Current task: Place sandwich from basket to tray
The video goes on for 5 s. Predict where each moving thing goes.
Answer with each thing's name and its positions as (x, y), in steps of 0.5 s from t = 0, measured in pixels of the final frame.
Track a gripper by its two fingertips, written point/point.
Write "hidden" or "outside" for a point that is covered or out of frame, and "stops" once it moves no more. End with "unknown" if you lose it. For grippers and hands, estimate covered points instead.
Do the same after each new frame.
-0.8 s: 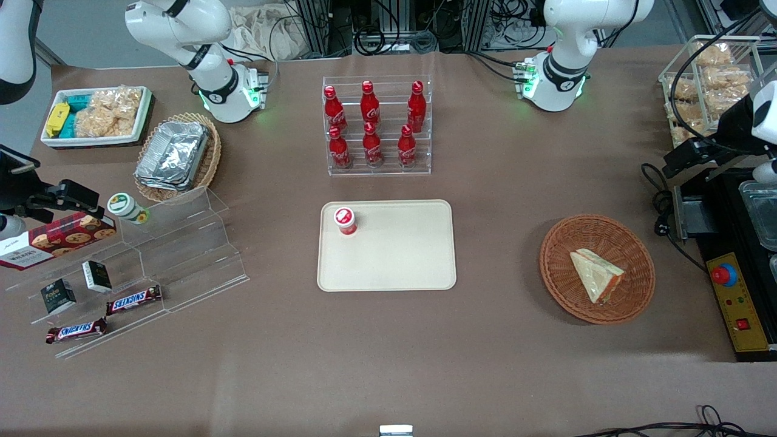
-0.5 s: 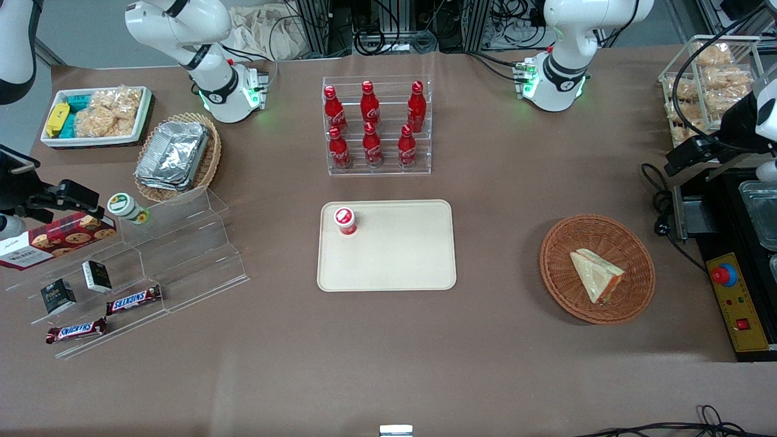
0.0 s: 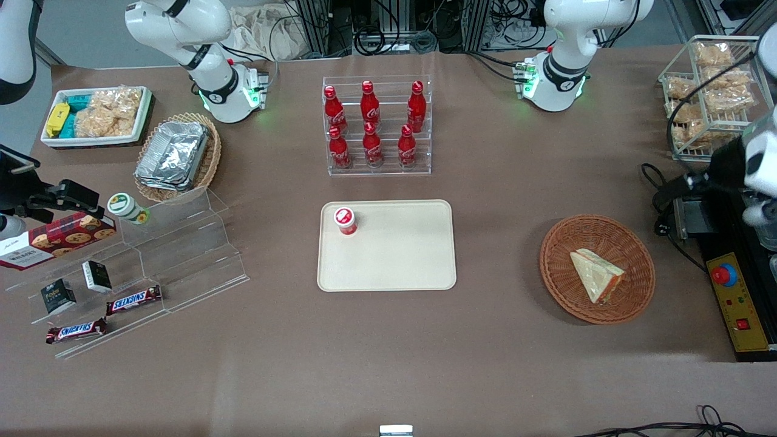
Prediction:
triangular sandwich: (596, 273) (596, 273) (596, 273) (597, 275) (611, 260) (638, 209) (600, 161) (521, 152) hidden hidden hidden
gripper: (662, 207)/(704, 194) (624, 263)/(657, 250) (607, 283)/(636, 271) (597, 291)/(617, 280) (615, 284)/(620, 281) (660, 219)/(666, 217) (609, 168)/(616, 166) (496, 181)/(502, 179) (438, 233)/(443, 231) (432, 247)/(437, 245) (426, 260)/(444, 252)

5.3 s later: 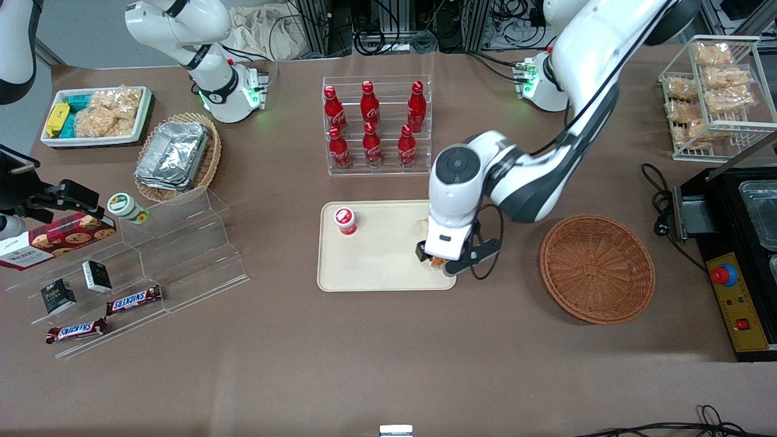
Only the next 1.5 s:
gripper: (432, 264)/(462, 248) (497, 260)/(529, 235) (560, 250)/(600, 231) (640, 223)/(686, 213)

